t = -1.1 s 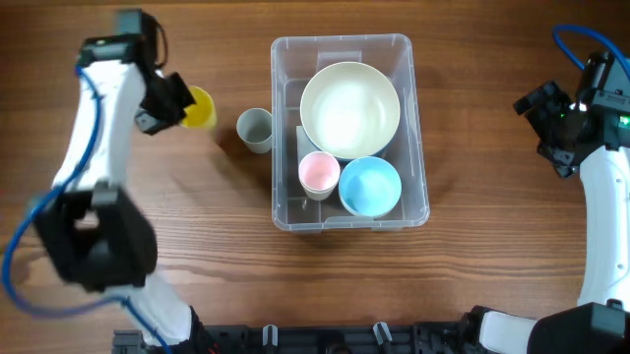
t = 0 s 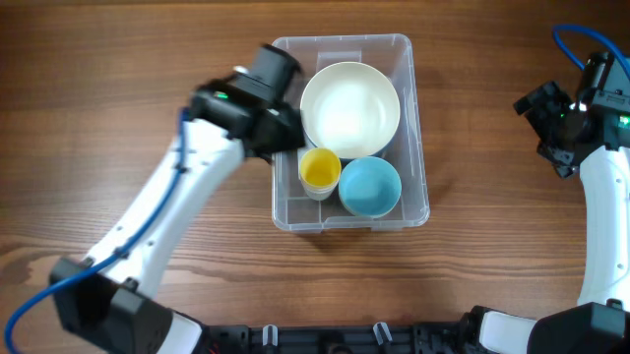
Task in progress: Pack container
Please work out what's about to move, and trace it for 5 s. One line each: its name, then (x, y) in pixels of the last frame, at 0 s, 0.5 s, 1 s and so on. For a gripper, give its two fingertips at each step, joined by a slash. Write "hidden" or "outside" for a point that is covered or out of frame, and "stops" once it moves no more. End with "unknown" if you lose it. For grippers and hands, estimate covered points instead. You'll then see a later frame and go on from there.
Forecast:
grey cup: hidden (253, 132) (269, 133) (300, 138) (310, 153) (320, 167) stops
robot's left gripper: (253, 143)/(294, 136) (223, 139)/(245, 129) (214, 117)/(214, 117) (296, 158)/(300, 158) (274, 152)/(327, 149) (169, 146)/(240, 147) (119, 162)/(181, 141) (151, 214)/(201, 201) (158, 222)/(206, 210) stops

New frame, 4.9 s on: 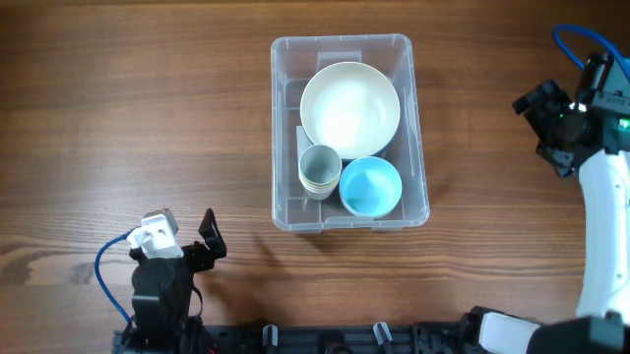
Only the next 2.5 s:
robot's right gripper: (526, 104)/(557, 149) (514, 105)/(563, 134) (442, 196)/(495, 187) (431, 207)/(480, 196) stops

